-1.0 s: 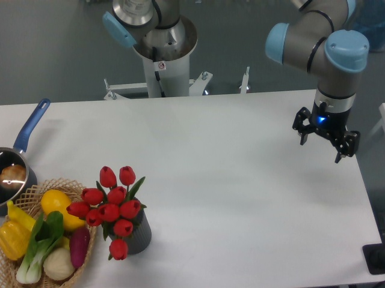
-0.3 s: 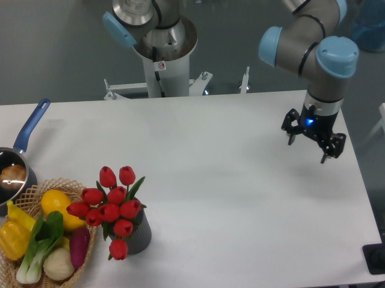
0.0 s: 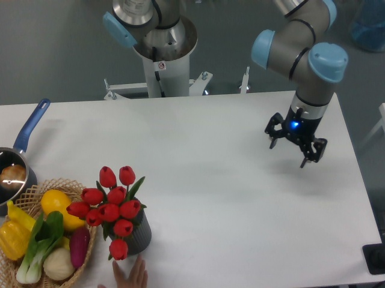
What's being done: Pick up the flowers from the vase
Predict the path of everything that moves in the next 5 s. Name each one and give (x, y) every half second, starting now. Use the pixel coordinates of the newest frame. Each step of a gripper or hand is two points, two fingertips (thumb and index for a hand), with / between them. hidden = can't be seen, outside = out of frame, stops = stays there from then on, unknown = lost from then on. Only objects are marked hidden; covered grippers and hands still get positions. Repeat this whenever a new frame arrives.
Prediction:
red tulip bouquet: (111, 210) (113, 193) (115, 182) (115, 182) (115, 182) (114, 182) (114, 182) (114, 182) (114, 182) (113, 182) (103, 175)
dark grey ribbed vase: (131, 230) (131, 215) (132, 206) (132, 206) (132, 206) (132, 206) (132, 206) (132, 206) (132, 206) (131, 206) (129, 204)
human hand: (100, 286)/(115, 262) (105, 270)/(119, 250) (108, 260)/(122, 242) outside outside outside outside outside outside outside outside
gripper: (302, 164)/(274, 147) (262, 182)/(235, 162) (226, 188)/(200, 165) (190, 192)/(163, 164) (171, 191)/(146, 161) (152, 194)/(128, 162) (155, 196)/(132, 164) (170, 193)/(145, 163) (156, 184)/(132, 154) (133, 187)/(112, 155) (114, 180)/(109, 171)

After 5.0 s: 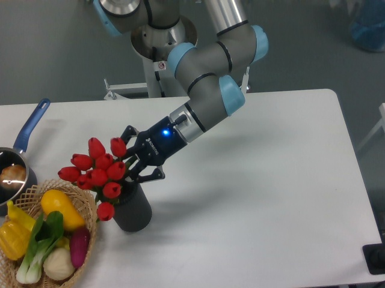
red tulip bouquet: (103, 175) (105, 183) (106, 181) (105, 167) (114, 154) (124, 135) (134, 117) (176, 122) (235, 156) (299, 162) (318, 170)
dark grey ribbed vase: (129, 204) (124, 196) (131, 194) (134, 195) (133, 195) (132, 192) stops
gripper: (114, 180)/(109, 171) (117, 180)/(117, 180) (118, 177)/(118, 177) (116, 164)/(116, 164) (125, 151)/(125, 151) (133, 137)/(133, 137) (140, 119)/(140, 119) (180, 124)/(180, 124) (237, 154)/(237, 154) (308, 152)/(308, 152) (327, 158)/(327, 158)

